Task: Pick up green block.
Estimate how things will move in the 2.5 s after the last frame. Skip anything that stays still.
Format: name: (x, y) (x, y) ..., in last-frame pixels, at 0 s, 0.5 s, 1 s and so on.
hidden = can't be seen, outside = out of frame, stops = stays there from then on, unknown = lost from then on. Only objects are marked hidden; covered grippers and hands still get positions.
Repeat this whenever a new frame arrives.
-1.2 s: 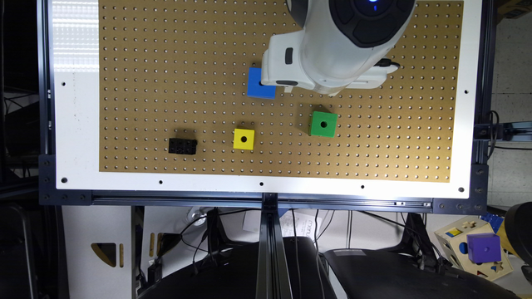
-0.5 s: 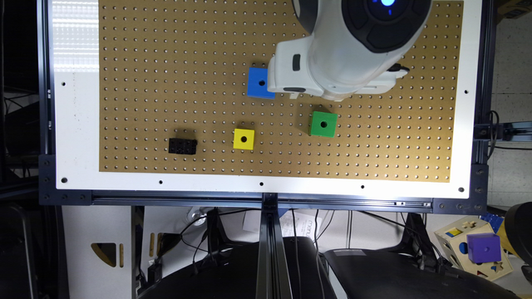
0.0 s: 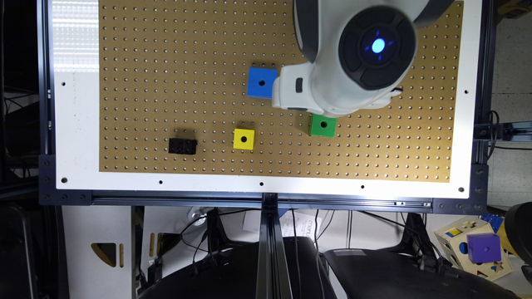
gripper: (317, 107) (328, 123) stops

